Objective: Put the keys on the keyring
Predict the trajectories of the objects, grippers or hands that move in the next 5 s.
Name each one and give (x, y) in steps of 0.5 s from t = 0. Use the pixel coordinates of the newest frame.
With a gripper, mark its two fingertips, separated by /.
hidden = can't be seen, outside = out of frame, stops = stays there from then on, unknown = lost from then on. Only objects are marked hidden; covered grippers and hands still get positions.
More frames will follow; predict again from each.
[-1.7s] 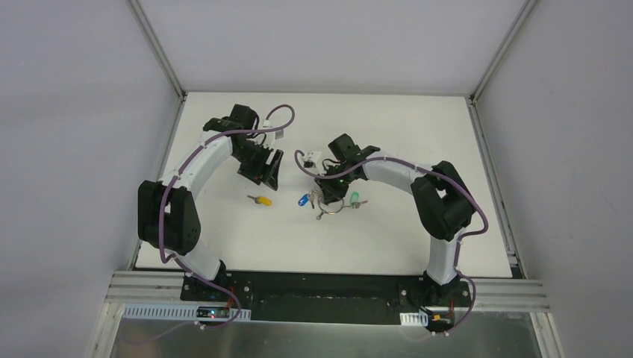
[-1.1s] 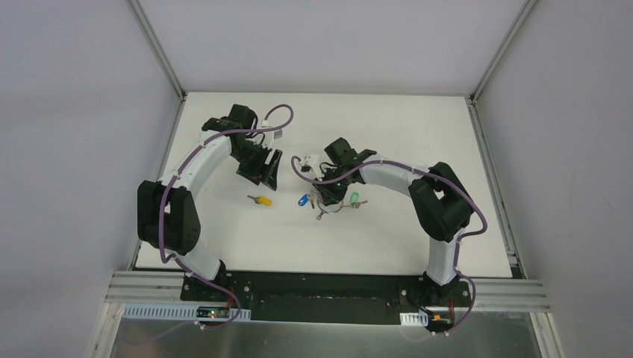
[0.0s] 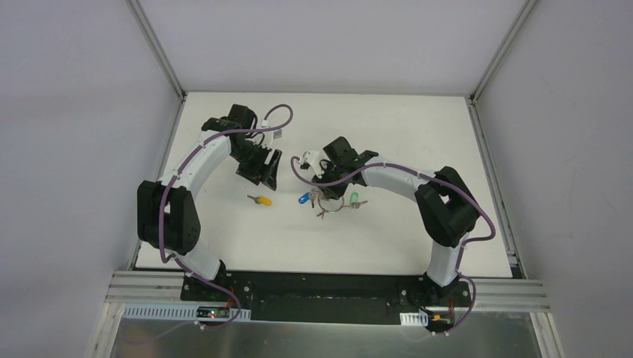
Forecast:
keyring with blue and green tagged keys: (330, 202) (330, 202) (330, 202) (330, 202) (326, 200) (315, 195) (315, 191) (310, 189) stops
robot's left gripper: (259, 182)/(275, 187) (260, 182)/(276, 187) (260, 182)/(276, 187) (259, 182)/(275, 187) (258, 179)/(274, 184) (268, 159)/(281, 165) (286, 150)/(293, 157) (292, 156)/(296, 174) (304, 162)/(306, 180) (310, 163)/(311, 182) (311, 166)/(312, 178)
robot's right gripper: (326, 197)/(328, 193) (325, 200)/(327, 196) (325, 203)/(327, 200) (326, 202)/(326, 201) (326, 198)/(326, 198) (326, 187)/(326, 187) (321, 183)/(321, 183) (316, 179)/(316, 179) stops

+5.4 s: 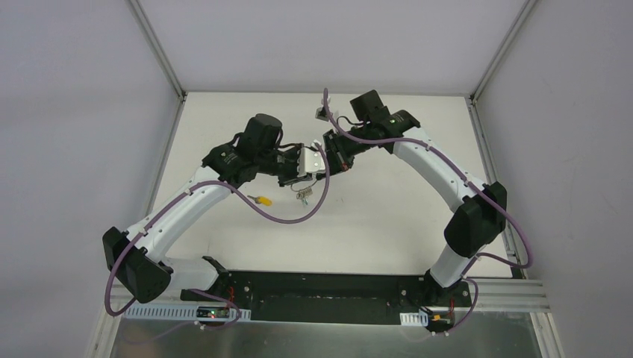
robot's left gripper: (313, 170)/(313, 177) (312, 174)/(312, 176) (309, 179)/(309, 181) (303, 165)/(305, 167) (305, 166)/(307, 167) stops
robot's right gripper: (317, 177)/(317, 177) (318, 177)/(318, 177) (323, 167)/(326, 164) (320, 154)/(323, 151) (313, 158)/(315, 156) (312, 157)/(313, 157) (313, 154)/(314, 155) (313, 154)/(314, 155) (312, 156)/(312, 156) stops

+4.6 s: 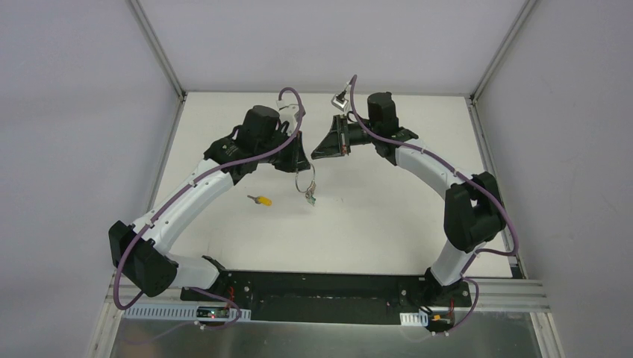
keyring with blue and green tagged keys: (307, 183) (307, 183) (307, 183) (306, 183) (310, 179) (318, 179) (328, 190) (340, 200) (347, 198) stops
robot's left gripper: (309, 165)/(310, 165) (309, 165)/(311, 165) (309, 165)/(311, 165) (309, 165)/(311, 166) (302, 159)/(316, 164) (282, 149)/(301, 156) (246, 156)/(274, 171) (238, 184)/(260, 203) (249, 197)/(261, 204) (254, 199)/(262, 201) (254, 200)/(263, 201)
robot's right gripper: (311, 156)/(311, 156) (308, 154)/(308, 154) (308, 154)/(308, 154) (307, 154)/(307, 154) (313, 155)/(313, 155) (322, 155)/(322, 155) (332, 167)/(332, 167) (347, 179)/(347, 179) (348, 181)/(348, 181) (351, 178)/(351, 178) (353, 178)/(353, 178)

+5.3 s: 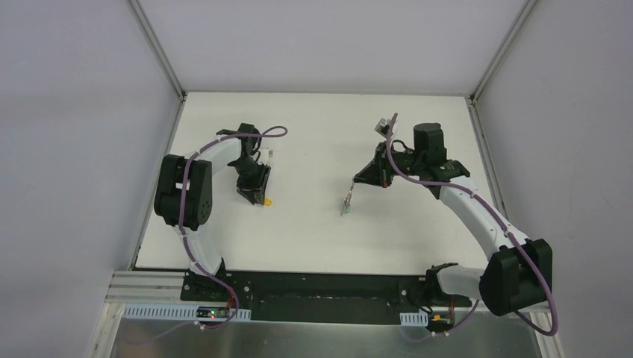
key with yellow tag: (260, 200) (261, 200) (263, 200) (268, 197) (278, 197) (283, 200) (295, 196) (305, 189) (311, 187) (302, 206) (307, 228)
robot's left gripper: (255, 201)/(263, 202) (257, 199)/(261, 199) (259, 198)/(260, 198) (265, 194)/(266, 194) (276, 191)/(277, 192) (282, 194)/(282, 195) (293, 190)/(293, 191) (304, 179)/(304, 179) (312, 178)/(313, 179) (303, 197)/(303, 198) (307, 218)/(307, 219)
robot's right gripper: (354, 178)/(354, 178) (356, 177)/(356, 177) (356, 178)/(356, 178) (356, 177)/(356, 177) (357, 177)/(357, 177) (357, 176)/(357, 176) (358, 177)/(358, 177) (354, 178)/(354, 178) (338, 172)/(338, 172) (361, 171)/(361, 171) (370, 169)/(370, 169)

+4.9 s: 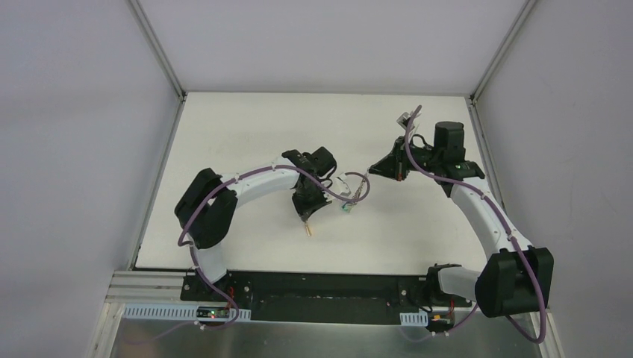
keyring with blue and green tagged keys: (356, 194) (363, 190) (368, 192) (363, 195) (364, 195) (364, 196) (364, 196) (364, 196) (364, 195) (361, 190) (346, 183)
key with yellow tag: (307, 227) (309, 229) (308, 229) (308, 229) (308, 229) (308, 229) (308, 229) (307, 230) (307, 223) (309, 204) (308, 190)
robot's left gripper: (306, 218)/(306, 219) (308, 221)/(309, 222) (309, 221)/(310, 223) (308, 221)/(310, 223) (308, 219)/(308, 221) (307, 220)/(308, 221) (308, 221)/(309, 223) (307, 223)/(308, 224) (308, 221)/(308, 222) (305, 202)/(306, 203) (307, 178)/(307, 179)
robot's right gripper: (370, 169)/(370, 169) (371, 169)/(371, 169) (372, 170)/(372, 170) (372, 172)/(372, 172) (372, 172)/(372, 172) (372, 174)/(372, 174) (372, 173)/(372, 173) (372, 173)/(372, 173) (372, 173)/(372, 173) (372, 171)/(372, 171) (345, 163)/(345, 163)

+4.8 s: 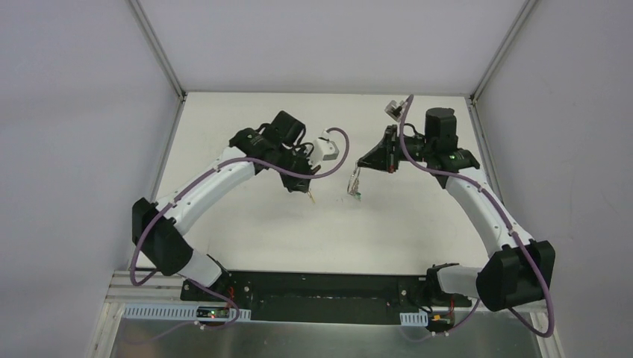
keyring with blue and green tagged keys: (354, 182) (329, 185) (321, 188) (315, 190) (311, 191) (311, 191) (311, 192) stops
key with yellow tag: (311, 196) (302, 178) hidden hidden hidden hidden hidden hidden hidden hidden hidden
robot's left gripper: (308, 189)/(308, 190) (302, 168)/(303, 169) (302, 173)/(303, 174) (305, 171)/(305, 173) (305, 171)/(305, 173) (306, 173)/(306, 174) stops
robot's right gripper: (358, 163)/(358, 163) (329, 164)/(329, 164) (318, 167)/(318, 167) (314, 168)/(314, 168) (312, 168)/(312, 168) (312, 168)/(312, 168) (310, 170)/(310, 170) (309, 171)/(309, 171) stops

